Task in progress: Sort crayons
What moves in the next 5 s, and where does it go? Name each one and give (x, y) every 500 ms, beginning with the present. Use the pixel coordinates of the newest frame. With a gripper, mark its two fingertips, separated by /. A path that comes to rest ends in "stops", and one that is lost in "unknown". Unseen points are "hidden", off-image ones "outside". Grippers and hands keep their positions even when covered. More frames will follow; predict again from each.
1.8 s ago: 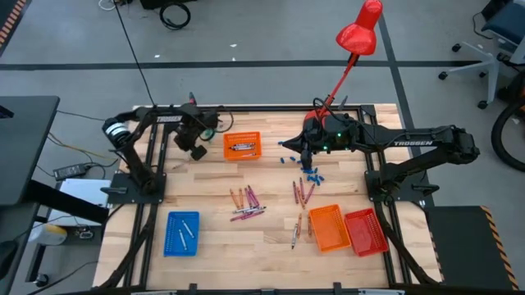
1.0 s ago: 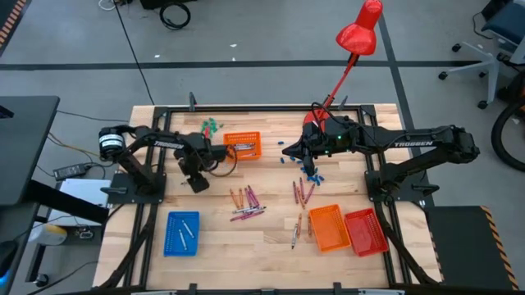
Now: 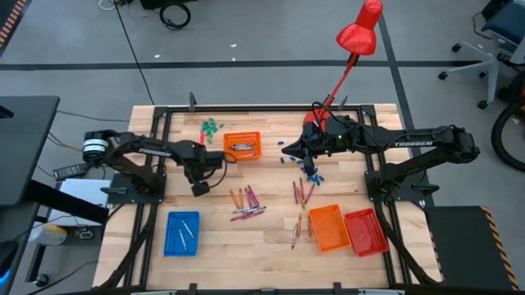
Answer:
grey crayon: hidden (228, 166) (242, 152) (245, 149) (245, 150) (245, 151) (245, 151) hidden hidden hidden (245, 151)
grey crayon: hidden hidden (304, 162) (293, 161) (293, 161) (293, 161) (293, 163) (292, 172) (291, 181) stops
robot's left gripper: (196, 179)/(196, 179) (217, 161)/(217, 161) (233, 145)/(233, 145) (240, 139)/(240, 140) (243, 148)/(244, 149) (241, 152)/(242, 153) (242, 152)/(242, 154) (250, 150)/(250, 151) (258, 146)/(259, 148) (257, 147)/(258, 148) (247, 152)/(247, 154)
robot's right gripper: (282, 151)/(282, 151) (282, 152)/(282, 152) (285, 151)/(285, 150) (299, 158)/(299, 158) (294, 166)/(297, 162) (294, 166)/(296, 161) (293, 166)/(294, 163) (294, 166)/(295, 166) (293, 179)/(293, 174) (292, 185)/(291, 178) (291, 187)/(291, 186)

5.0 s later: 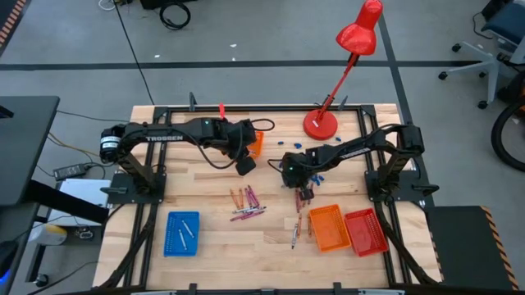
grey crayon: (291, 185) (279, 186) (271, 199) (271, 204) (271, 205) (270, 204) (270, 203) hidden hidden hidden hidden
pink crayon: (253, 195) (253, 195) (253, 195) hidden hidden hidden hidden hidden (256, 196) (261, 193) (268, 191)
pink crayon: (253, 198) (253, 198) (253, 198) hidden hidden hidden hidden hidden (255, 199) (259, 197) (267, 196)
robot's left gripper: (247, 152)/(247, 154) (239, 137)/(240, 138) (245, 166)/(245, 167) (266, 198)/(267, 201) (268, 199)/(268, 205) (265, 203)/(265, 205) (267, 203)/(267, 203) (266, 194)/(266, 194) (264, 157)/(265, 157) (268, 136)/(269, 136) (258, 141)/(259, 141)
robot's right gripper: (291, 186)/(291, 186) (283, 179)/(283, 179) (287, 175)/(287, 173) (295, 164)/(295, 162) (295, 171)/(296, 169) (296, 174)/(296, 172) (298, 175)/(299, 172) (302, 173)/(303, 171) stops

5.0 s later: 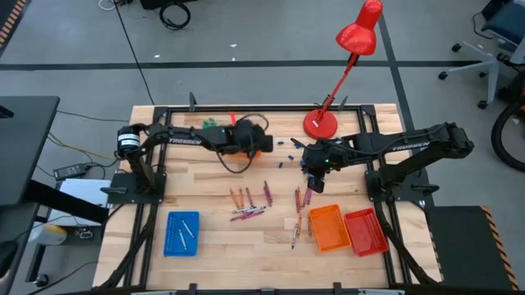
pink crayon: (268, 191) (279, 188) (284, 186) (289, 185) (292, 184) stops
pink crayon: (267, 196) (277, 193) (283, 192) (288, 191) (292, 190) stops
robot's left gripper: (258, 141)/(259, 141) (245, 142)/(246, 141) (242, 136)/(243, 135) (242, 137)/(246, 133) (253, 143)/(258, 144) (265, 184)/(268, 189) (253, 191)/(256, 196) (238, 194)/(239, 200) (225, 190)/(226, 193) (222, 186)/(223, 188) (222, 184)/(223, 187)
robot's right gripper: (302, 170)/(303, 168) (300, 169)/(301, 167) (299, 170)/(300, 168) (299, 170)/(300, 168) (303, 175)/(303, 173) (307, 181)/(308, 179) (294, 192)/(295, 191) (293, 188)/(295, 187) (293, 181)/(296, 178) (289, 183)/(295, 178) (292, 185)/(297, 180)

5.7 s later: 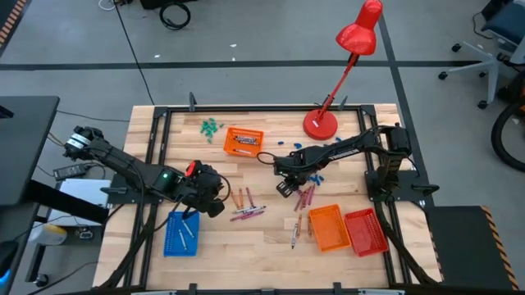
pink crayon: (294, 187) (286, 193) (273, 204) (270, 207) stops
pink crayon: (293, 189) (284, 195) (270, 206) stops
pink crayon: (312, 194) (313, 195) (313, 195) (313, 196) (313, 196) (313, 196) (313, 196) (312, 195) (310, 194) (310, 192) (332, 205)
robot's left gripper: (223, 185)/(224, 187) (223, 185)/(224, 187) (230, 206)/(230, 208) (235, 217)/(236, 219) (233, 220)/(234, 223) (235, 217)/(235, 219) (236, 215)/(237, 217) (236, 211)/(237, 213) (236, 211)/(237, 213) (235, 210)/(236, 212) (232, 210)/(232, 212)
robot's right gripper: (291, 189)/(293, 186) (285, 188)/(287, 186) (279, 198)/(281, 196) (290, 209)/(293, 205) (308, 194)/(311, 191) (315, 191)/(319, 189) (312, 195)/(316, 193) (313, 196)/(316, 194) (313, 194)/(314, 193) (307, 190)/(308, 189) (330, 200)/(330, 200)

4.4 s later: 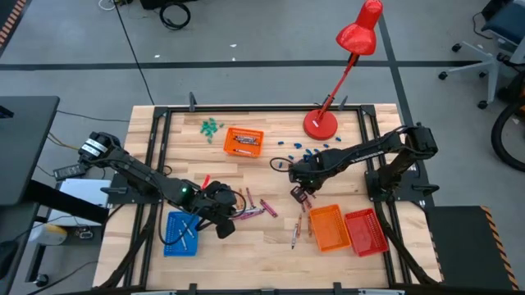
pink crayon: (308, 193) (326, 200) (344, 215) hidden (365, 229) stops
pink crayon: (307, 197) (307, 197) (307, 197) (307, 197) (307, 197) (307, 197) (307, 197) (307, 197) (307, 198) (307, 194) (316, 191)
robot's right gripper: (306, 190)/(307, 190) (322, 197)/(323, 196) (359, 225)/(360, 224) (361, 239)/(365, 236) (344, 227)/(349, 224) (312, 203)/(317, 200) (308, 195)/(312, 190) (305, 195)/(308, 190) (305, 197)/(308, 193) (305, 194)/(306, 193) (309, 188)/(309, 188)

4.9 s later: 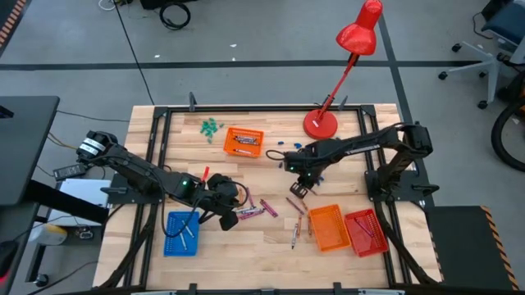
pink crayon: (310, 188) (339, 203) (363, 228) (360, 238) stops
orange crayon: (301, 201) (301, 201) (301, 201) (301, 201) (301, 201) (301, 201) (301, 201) (301, 202) (312, 210) (324, 220) (331, 229)
robot's right gripper: (305, 188)/(305, 187) (334, 201)/(334, 201) (362, 228)/(363, 227) (350, 229)/(356, 225) (313, 206)/(318, 202) (299, 199)/(303, 194) (299, 201)/(302, 198) (299, 200)/(299, 199) (309, 200)/(310, 199) (327, 223)/(328, 222) (322, 224)/(327, 221)

